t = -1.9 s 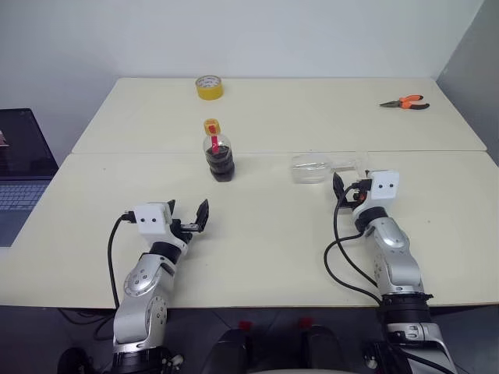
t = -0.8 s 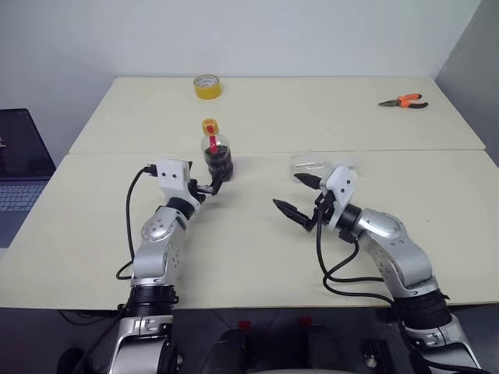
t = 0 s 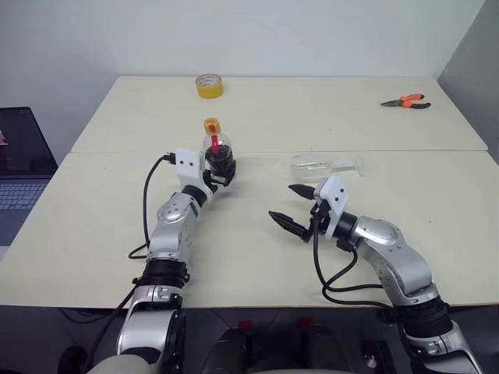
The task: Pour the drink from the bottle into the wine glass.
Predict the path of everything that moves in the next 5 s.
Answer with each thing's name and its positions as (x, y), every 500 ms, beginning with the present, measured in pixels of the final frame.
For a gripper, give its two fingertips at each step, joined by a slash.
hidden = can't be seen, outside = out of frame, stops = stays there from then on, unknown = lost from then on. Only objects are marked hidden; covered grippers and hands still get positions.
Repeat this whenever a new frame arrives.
plastic bottle of dark drink: (218, 154) (218, 154) (221, 154) (256, 172) (265, 177) (265, 178) (267, 178) (271, 187) (274, 196) (273, 195) (263, 195)
yellow bottle cap: (211, 126) (211, 126) (216, 126) (255, 145) (267, 150) (269, 150) (270, 151) (270, 164) (270, 176) (267, 173) (259, 175)
left gripper: (203, 156)/(235, 160) (207, 150)/(239, 153) (214, 149)/(237, 150) (250, 166)/(270, 171) (259, 173)/(278, 179) (259, 174)/(278, 181) (260, 175)/(280, 182) (268, 181)/(286, 190) (275, 187)/(292, 199) (273, 185)/(290, 195) (261, 186)/(280, 195)
right gripper: (268, 211)/(288, 186) (269, 211)/(289, 186) (274, 200)/(296, 177) (251, 147)/(280, 125) (245, 146)/(273, 126) (248, 147)/(267, 133) (251, 146)/(261, 137) (252, 163)/(257, 151) (253, 180)/(253, 165) (253, 181)/(257, 148) (240, 163)/(258, 128)

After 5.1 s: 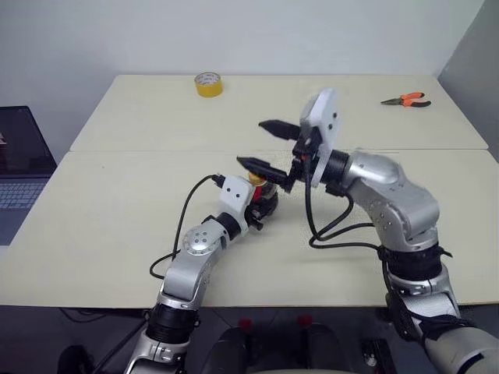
plastic bottle of dark drink: (261, 196) (260, 196) (261, 195) (263, 193) (262, 193) (261, 192) (261, 192) (262, 191) (263, 189) (262, 188) (261, 182)
yellow bottle cap: (257, 175) (257, 172) (259, 170) (265, 166) (263, 166) (263, 166) (264, 165) (267, 163) (272, 161) (271, 159) (268, 152)
left gripper: (258, 186)/(278, 196) (257, 186)/(276, 196) (258, 186)/(276, 195) (258, 186)/(276, 195) (257, 186)/(275, 194) (257, 186)/(274, 194) (257, 186)/(274, 194) (258, 186)/(275, 194) (258, 186)/(275, 194) (256, 187)/(269, 194) (254, 185)/(268, 192)
right gripper: (236, 158)/(258, 124) (234, 166)/(260, 139) (236, 164)/(263, 139) (252, 168)/(278, 143) (252, 169)/(276, 143) (236, 162)/(262, 137) (235, 159)/(262, 136) (246, 160)/(273, 138) (259, 165)/(287, 142) (259, 163)/(286, 141) (247, 154)/(276, 133)

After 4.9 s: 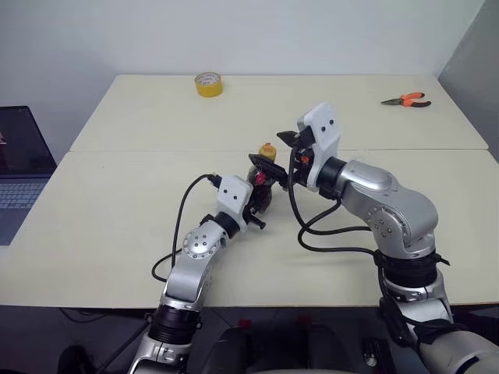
right gripper: (248, 155)/(276, 134) (246, 149)/(274, 131) (255, 149)/(281, 132) (264, 150)/(288, 133) (246, 150)/(273, 132) (240, 145)/(268, 129) (251, 153)/(277, 133) (256, 155)/(280, 132) (243, 142)/(271, 123) (237, 137)/(267, 120) (250, 145)/(277, 126)

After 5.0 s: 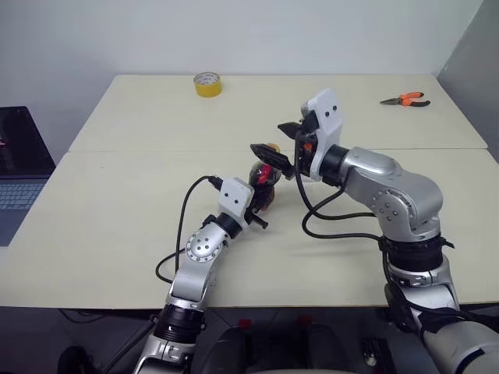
plastic bottle of dark drink: (264, 178) (264, 178) (260, 178) (239, 171) (174, 153) (173, 160) (173, 166) stops
yellow bottle cap: (271, 151) (271, 150) (299, 172) hidden hidden hidden hidden hidden hidden hidden hidden
clear wine glass: (324, 167) (324, 167) (324, 167) (324, 167) (324, 167) (324, 167) (324, 167) (324, 167) (324, 167) (316, 161) (296, 146)
left gripper: (257, 185)/(270, 192) (257, 185)/(270, 192) (251, 182)/(264, 189) (231, 176)/(246, 181) (164, 158)/(184, 157) (155, 169)/(184, 170) (146, 178)/(183, 181) (200, 202)/(231, 214) (232, 207)/(260, 223) (238, 203)/(267, 220) (236, 203)/(266, 220)
right gripper: (250, 145)/(277, 126) (256, 148)/(282, 129) (280, 139)/(285, 135) (286, 137)/(288, 135) (293, 132)/(295, 129) (293, 133)/(295, 130) (293, 135)/(295, 132) (322, 141)/(323, 139) (334, 159)/(338, 148) (324, 165)/(329, 152) (303, 158)/(308, 149)

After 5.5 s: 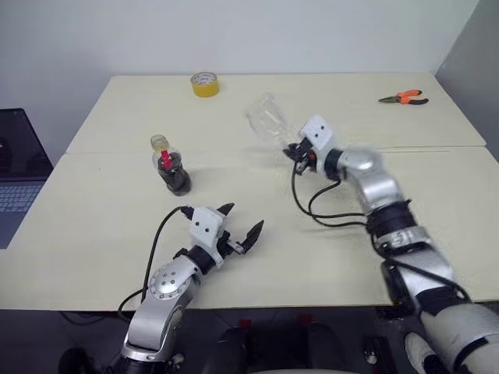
plastic bottle of dark drink: (173, 166) (173, 166) (173, 166) (173, 166) (173, 166) (180, 165) (182, 164) (182, 164) (182, 164) (189, 162) (215, 146)
clear wine glass: (276, 132) (255, 142) (272, 155) (277, 159) (277, 159) (282, 159) stops
left gripper: (235, 203)/(264, 220) (236, 203)/(264, 221) (237, 203)/(265, 221) (230, 203)/(258, 219) (192, 205)/(224, 212) (151, 196)/(187, 196) (146, 182)/(183, 182) (155, 174)/(191, 175) (166, 168)/(201, 169) (180, 164)/(200, 165) (204, 148)/(221, 150)
right gripper: (282, 151)/(287, 146) (258, 163)/(264, 159) (268, 174)/(274, 170) (277, 182)/(285, 175) (307, 208)/(322, 189) (306, 198)/(317, 165) (301, 196)/(312, 161) (298, 191)/(309, 153) (295, 184)/(306, 143) (294, 184)/(305, 143) (296, 177)/(310, 137)

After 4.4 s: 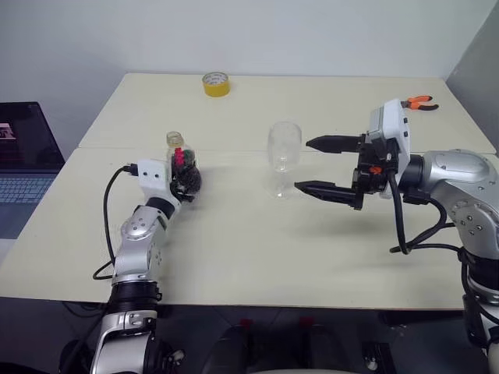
plastic bottle of dark drink: (183, 164) (213, 154) (221, 112) (229, 107) (237, 102) (241, 100) (239, 102) (238, 103) (237, 102) stops
left gripper: (175, 166)/(195, 167) (201, 157)/(219, 157) (214, 115)/(229, 121) (221, 108)/(233, 107) (229, 101)/(236, 93) (233, 99)/(239, 88) (231, 101)/(237, 90) (231, 102)/(238, 91) (230, 101)/(238, 90) stops
right gripper: (294, 185)/(305, 144) (294, 181)/(306, 140) (306, 163)/(324, 125) (314, 162)/(333, 126) (321, 160)/(342, 127) (324, 160)/(347, 128) (325, 162)/(348, 130) stops

